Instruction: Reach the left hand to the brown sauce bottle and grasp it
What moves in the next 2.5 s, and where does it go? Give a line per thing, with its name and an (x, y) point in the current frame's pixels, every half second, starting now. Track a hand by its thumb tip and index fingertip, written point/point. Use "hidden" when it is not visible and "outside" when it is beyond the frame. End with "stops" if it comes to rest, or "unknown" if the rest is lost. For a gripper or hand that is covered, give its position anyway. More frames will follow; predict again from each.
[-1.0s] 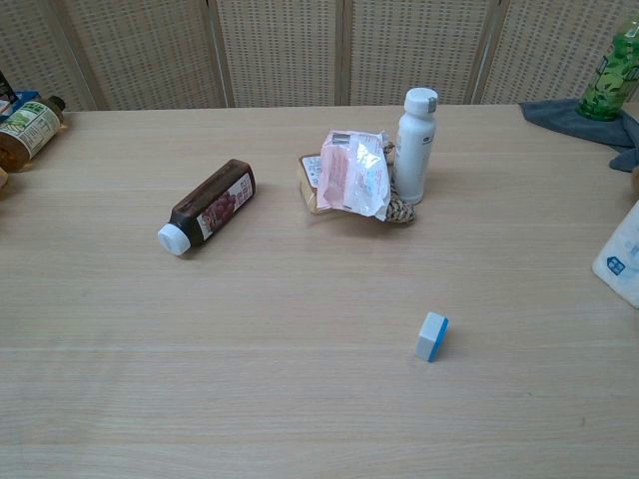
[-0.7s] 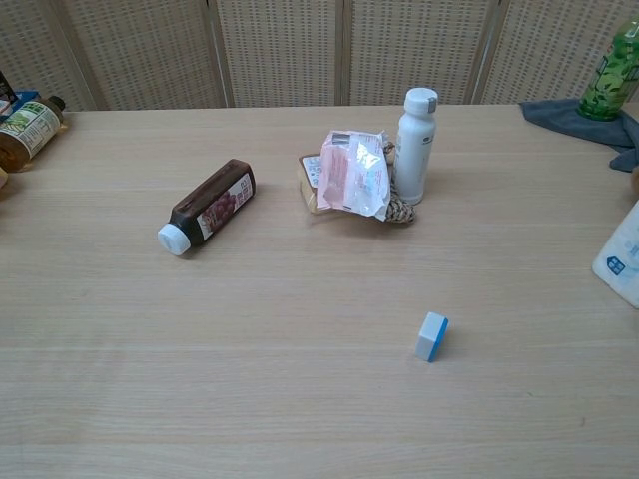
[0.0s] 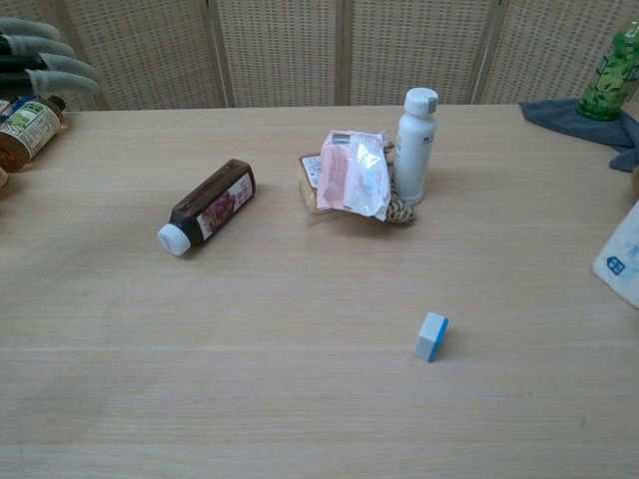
brown sauce bottle with white cap: (209, 206) (209, 206) (209, 206) (208, 204) (206, 198) (213, 128)
left robot hand: (0, 138)/(99, 90) (120, 214)/(220, 174) (151, 229)/(252, 206) (152, 231)/(242, 218) (175, 226)/(212, 218) (179, 134)/(217, 116)

